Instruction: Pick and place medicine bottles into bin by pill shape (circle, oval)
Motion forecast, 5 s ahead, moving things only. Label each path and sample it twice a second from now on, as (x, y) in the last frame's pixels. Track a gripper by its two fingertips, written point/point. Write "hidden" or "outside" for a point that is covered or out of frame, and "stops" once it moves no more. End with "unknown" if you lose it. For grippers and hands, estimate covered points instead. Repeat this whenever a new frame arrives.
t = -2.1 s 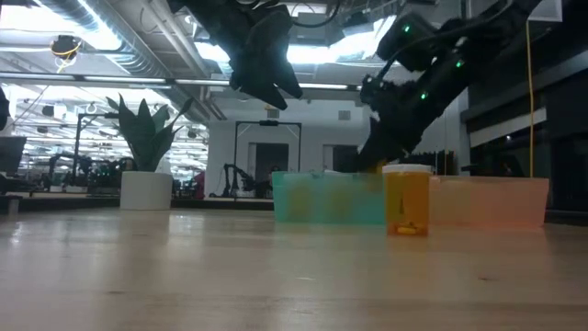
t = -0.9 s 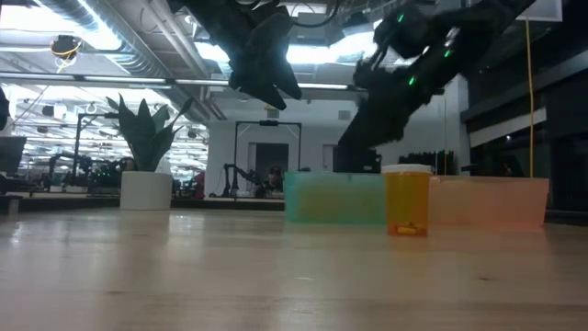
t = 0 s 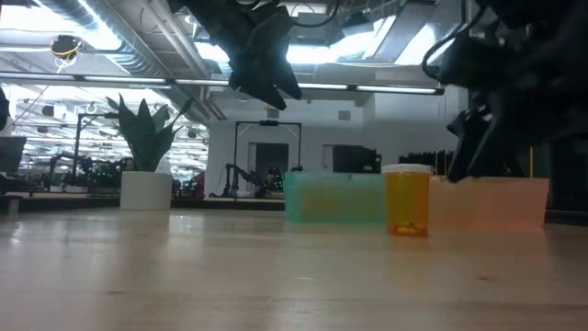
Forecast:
amber pill bottle with white cap: (407, 200) (407, 200) (382, 199) (363, 176) (350, 120) (348, 164) (347, 186) (343, 195) stops
robot's left gripper: (283, 107)/(298, 97) (284, 106)/(299, 96) (284, 106)/(299, 97) (284, 107)/(299, 97) (279, 107)/(295, 100) (277, 108)/(293, 102) (277, 108)/(293, 102) (277, 108)/(293, 102) (274, 109)/(289, 103) (266, 97)/(280, 82) (313, 163)/(325, 146)
robot's right gripper: (475, 171)/(455, 178) (430, 206)/(413, 204) (377, 193)/(367, 191) (352, 189)/(348, 188) (337, 106)/(342, 113) (336, 149)/(343, 151) (334, 171)/(341, 172) (330, 170)/(343, 172) (328, 137)/(335, 143) (396, 100)/(387, 116) (459, 32)/(441, 65)

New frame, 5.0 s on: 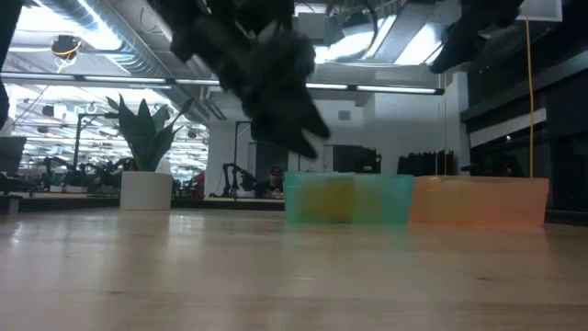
robot's left gripper: (313, 156)/(325, 137) (305, 189)/(320, 181) (323, 168)/(337, 152) (316, 74)/(329, 52) (311, 81)/(324, 71) (301, 145)/(307, 147) (299, 167)/(304, 172) (296, 167)/(302, 173) (296, 166)/(303, 172) (298, 98)/(307, 95) (238, 66)/(246, 53)
robot's right gripper: (455, 37)/(438, 69) (484, 0)/(455, 43) (486, 26)/(456, 62) (483, 53)/(457, 86) (487, 57)/(459, 88) (486, 57)/(458, 88) (487, 57)/(459, 89) (488, 58)/(460, 89) (490, 58)/(460, 89) (489, 56)/(458, 88) (511, 28)/(471, 74)

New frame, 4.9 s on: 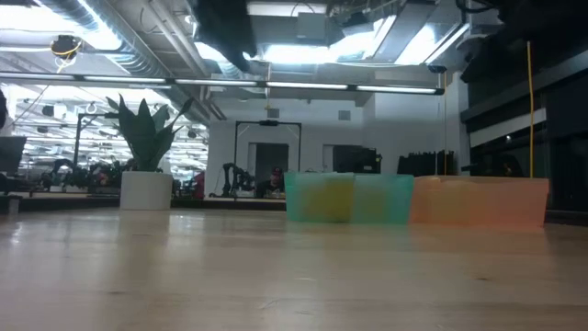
robot's left gripper: (247, 72)/(255, 60) (211, 61)/(214, 35) (206, 89)/(201, 61) (209, 81)/(205, 54) (214, 65)/(210, 34) (202, 83)/(198, 57) (183, 101)/(183, 84) (160, 111)/(161, 98) stops
robot's right gripper: (509, 31)/(471, 75) (515, 32)/(469, 81) (532, 49)/(477, 92) (552, 26)/(489, 68) stops

